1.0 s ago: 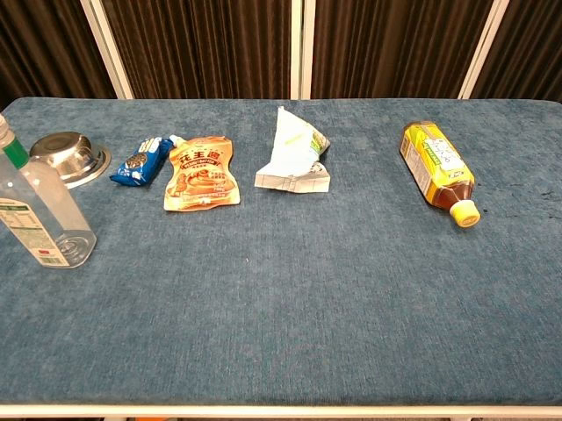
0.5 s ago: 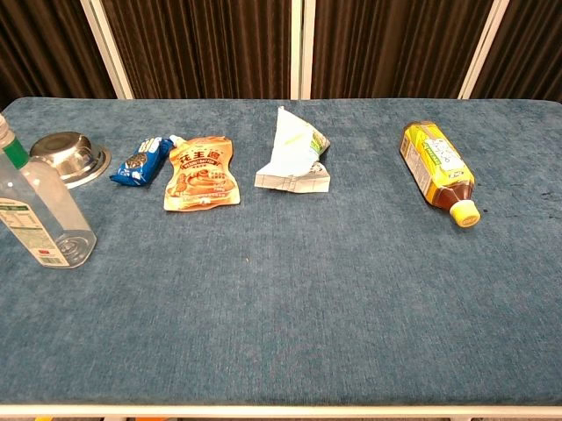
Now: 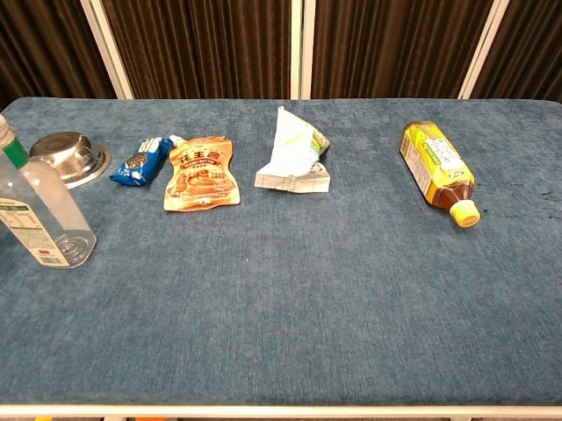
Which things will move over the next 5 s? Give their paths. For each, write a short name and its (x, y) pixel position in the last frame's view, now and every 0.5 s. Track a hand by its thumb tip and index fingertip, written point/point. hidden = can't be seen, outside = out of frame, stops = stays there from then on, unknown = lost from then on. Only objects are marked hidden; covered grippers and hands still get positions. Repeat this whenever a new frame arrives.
clear plastic bottle: (39, 203) (39, 203) (39, 203) (40, 190) (121, 157) (215, 153) (265, 155) (281, 161) (286, 167) (287, 171) (287, 174)
white bottle cap: (0, 124) (0, 124) (0, 124) (1, 104) (109, 62) (244, 58) (312, 58) (334, 66) (341, 72) (343, 78) (347, 82)
left robot hand: outside (17, 233)/(51, 157) (47, 248)/(75, 179) (64, 236)/(71, 172) (139, 214)/(149, 150) (215, 212)/(236, 147) (260, 215)/(281, 149) (274, 223)/(294, 156) (278, 229)/(297, 161) (278, 232)/(298, 165) (276, 236)/(298, 168)
right robot hand: outside outside outside outside outside (452, 71)/(414, 30) (369, 85)/(345, 49) (350, 94)/(329, 52) (349, 97)/(325, 58) (345, 98)/(318, 68) (353, 107)/(325, 69)

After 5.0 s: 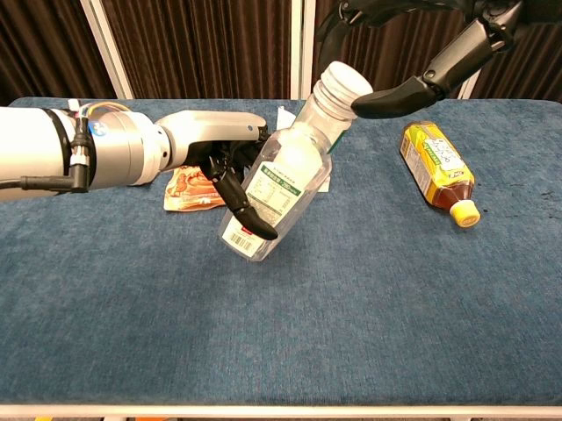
clear plastic bottle: (287, 174) (287, 175) (285, 174) (286, 176) (285, 176) (285, 177) (284, 180) (268, 162) (204, 184) (176, 221) (168, 226)
white bottle cap: (347, 82) (345, 82) (344, 82) (345, 86) (344, 85) (345, 86) (345, 83) (380, 43) (446, 84) (461, 131) (423, 196)
left robot hand: (276, 236)/(298, 168) (277, 237)/(298, 168) (275, 235)/(296, 168) (275, 238)/(296, 170) (274, 238)/(295, 170) (275, 240)/(296, 171) (274, 242)/(295, 174) (265, 225)/(280, 161) (187, 231)/(221, 169) (138, 242)/(189, 168) (68, 185)/(105, 95)
right robot hand: (353, 107)/(325, 69) (350, 98)/(325, 63) (365, 103)/(339, 67) (362, 106)/(333, 69) (365, 103)/(330, 69) (363, 104)/(327, 71) (360, 102)/(325, 67) (395, 61)/(358, 26) (459, 100)/(427, 68) (475, 145)/(444, 118) (436, 208)/(408, 183)

